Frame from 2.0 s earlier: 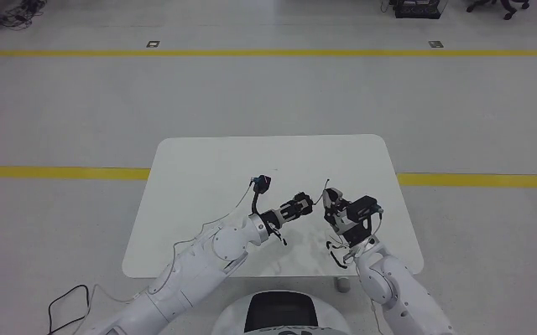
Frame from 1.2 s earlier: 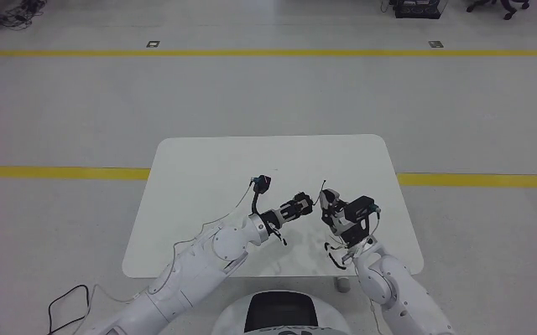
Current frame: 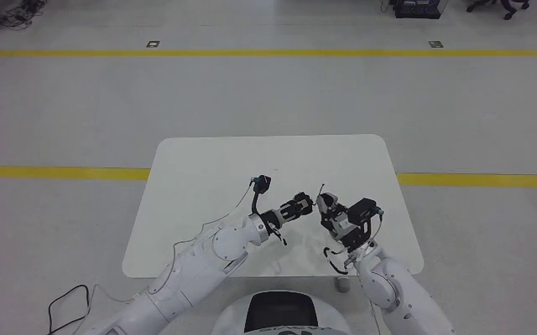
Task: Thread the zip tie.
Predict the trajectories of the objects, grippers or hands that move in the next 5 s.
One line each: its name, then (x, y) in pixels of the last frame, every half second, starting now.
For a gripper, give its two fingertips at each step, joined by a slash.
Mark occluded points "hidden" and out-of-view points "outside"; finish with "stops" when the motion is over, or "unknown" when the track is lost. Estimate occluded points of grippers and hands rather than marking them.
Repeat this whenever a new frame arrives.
black zip tie: (318, 198) (319, 198) (320, 199) (316, 199) (319, 201) (319, 200) (320, 198) (320, 193) (320, 188) (323, 185) (325, 182)
robot's left gripper: (310, 200)/(310, 199) (310, 200)/(310, 199) (310, 200)/(310, 199) (310, 200)/(310, 199) (310, 200)/(310, 199) (310, 200)/(310, 200) (311, 195)/(311, 195) (311, 192)/(311, 191) (313, 190)/(313, 189) (319, 191)/(319, 191) (321, 188)/(321, 188)
robot's right gripper: (317, 195)/(318, 195) (318, 197)/(319, 197) (319, 197)/(320, 197) (316, 199)/(316, 199) (315, 199)/(323, 195) (317, 208)/(351, 191) (325, 201)/(343, 199) (334, 192)/(338, 199) (349, 197)/(332, 213) (364, 189)/(331, 214) (361, 187)/(327, 214)

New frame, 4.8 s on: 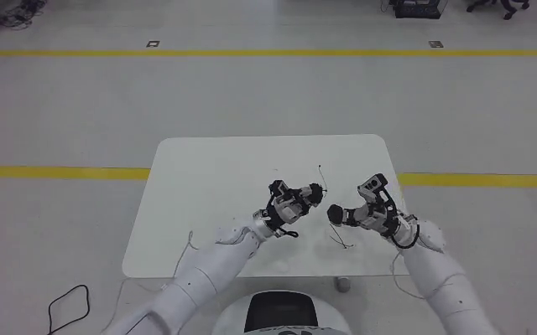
robot's right gripper: (361, 187)/(327, 214) (367, 181)/(326, 210) (358, 182)/(321, 209) (342, 188)/(324, 202) (338, 190)/(326, 199) (336, 192)/(330, 196) (333, 194)/(333, 194) stops

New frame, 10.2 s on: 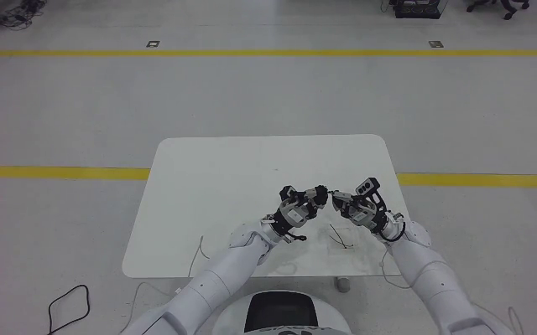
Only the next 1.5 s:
robot's right gripper: (332, 193)/(332, 193) (331, 193)/(331, 193) (341, 189)/(339, 190) (369, 175)/(337, 198)

